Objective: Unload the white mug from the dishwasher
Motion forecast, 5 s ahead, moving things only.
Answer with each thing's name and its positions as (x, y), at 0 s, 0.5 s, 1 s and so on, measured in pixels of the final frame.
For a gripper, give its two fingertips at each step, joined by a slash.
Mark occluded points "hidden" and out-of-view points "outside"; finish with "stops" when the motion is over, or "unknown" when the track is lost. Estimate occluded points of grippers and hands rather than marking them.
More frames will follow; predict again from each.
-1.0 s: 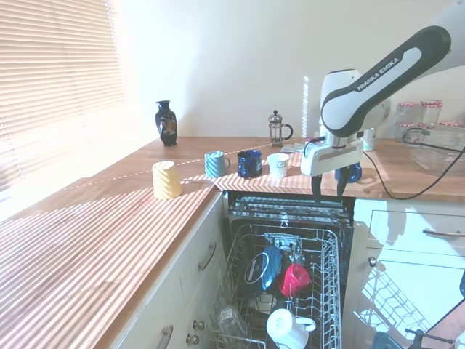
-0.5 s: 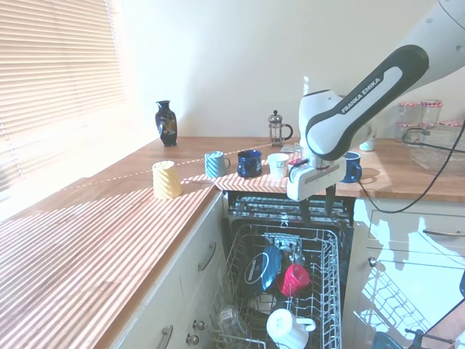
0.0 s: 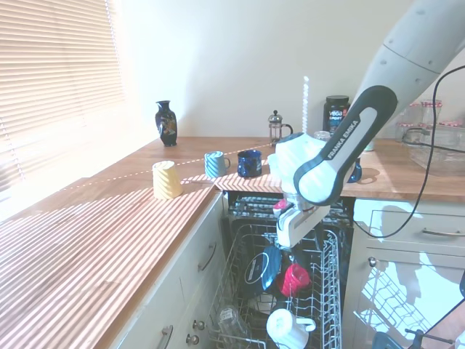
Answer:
white mug: (289, 330) (289, 330) (289, 330) (289, 330) (289, 330) (288, 331) (286, 332) (284, 333) (282, 333) (278, 330) (272, 323)
robot gripper: (302, 265)/(320, 250) (297, 292)/(310, 273) (295, 312)/(305, 290) (302, 320)/(307, 298) (301, 347)/(305, 325) (299, 346)/(303, 324) (298, 345)/(302, 324) (298, 341)/(301, 329) (297, 339)/(299, 332) (294, 337)/(295, 331) (288, 331)/(290, 325)

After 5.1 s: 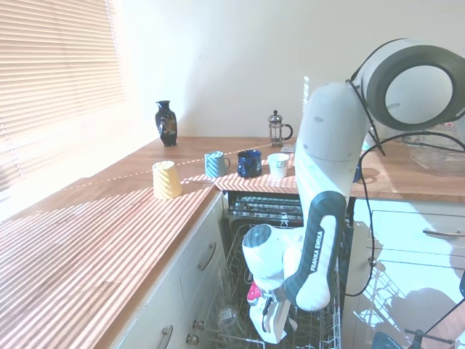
white mug: (271, 321) (267, 304) (276, 267) (284, 225) (303, 191) (307, 180) (310, 169) (311, 164) (307, 168) stops
robot gripper: (287, 330)/(289, 324) (284, 314)/(287, 308) (293, 282)/(297, 277) (300, 242)/(304, 238) (318, 207)/(322, 204) (321, 194)/(325, 191) (323, 181)/(328, 178) (323, 176)/(327, 173) (318, 182)/(322, 179) (315, 181)/(320, 179) (312, 177)/(321, 173)

